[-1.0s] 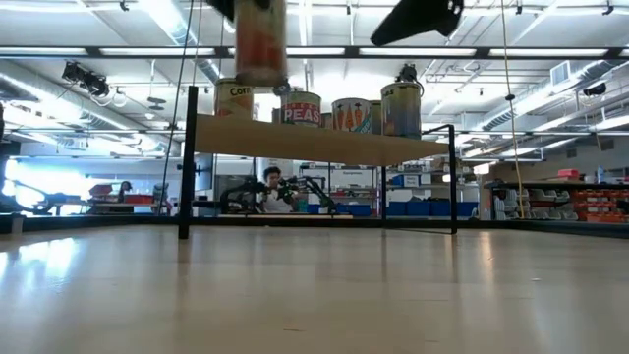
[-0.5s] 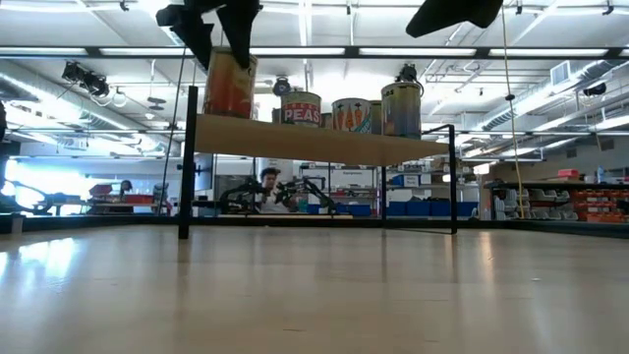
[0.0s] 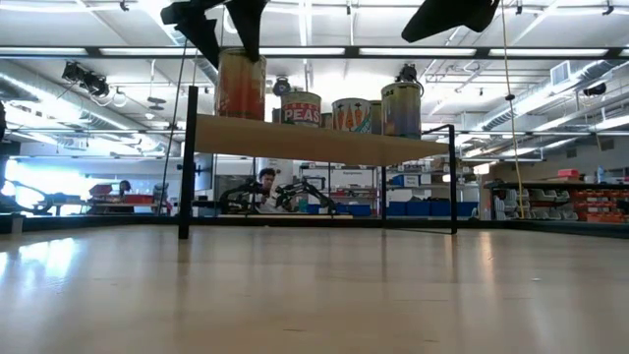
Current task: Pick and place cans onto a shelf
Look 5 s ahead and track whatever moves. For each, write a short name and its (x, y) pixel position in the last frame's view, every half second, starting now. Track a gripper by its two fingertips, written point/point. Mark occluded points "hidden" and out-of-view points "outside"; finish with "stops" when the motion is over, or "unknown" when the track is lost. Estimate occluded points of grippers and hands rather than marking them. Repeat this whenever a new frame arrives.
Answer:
robot's left gripper: (219, 70)/(252, 60) (212, 51)/(244, 36) outside outside outside outside outside outside outside outside outside
robot's right gripper: outside/(407, 39) outside outside outside outside outside outside outside outside outside outside

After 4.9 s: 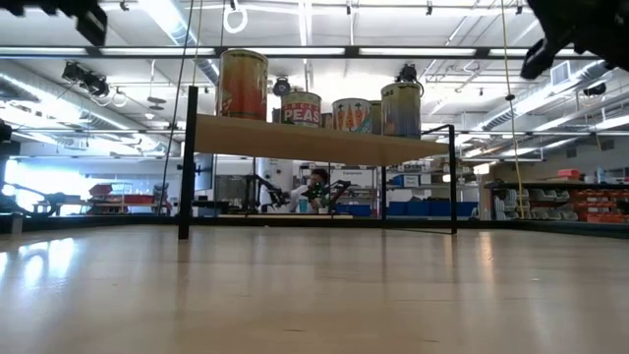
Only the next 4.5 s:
robot's left gripper: outside (158, 24)/(157, 22) (151, 45)/(149, 43) (152, 82)/(151, 80) stops
robot's right gripper: outside outside outside/(516, 0) (513, 20)/(509, 23) (503, 17)/(501, 20) (498, 27)/(496, 30) (491, 82)/(489, 84) stops

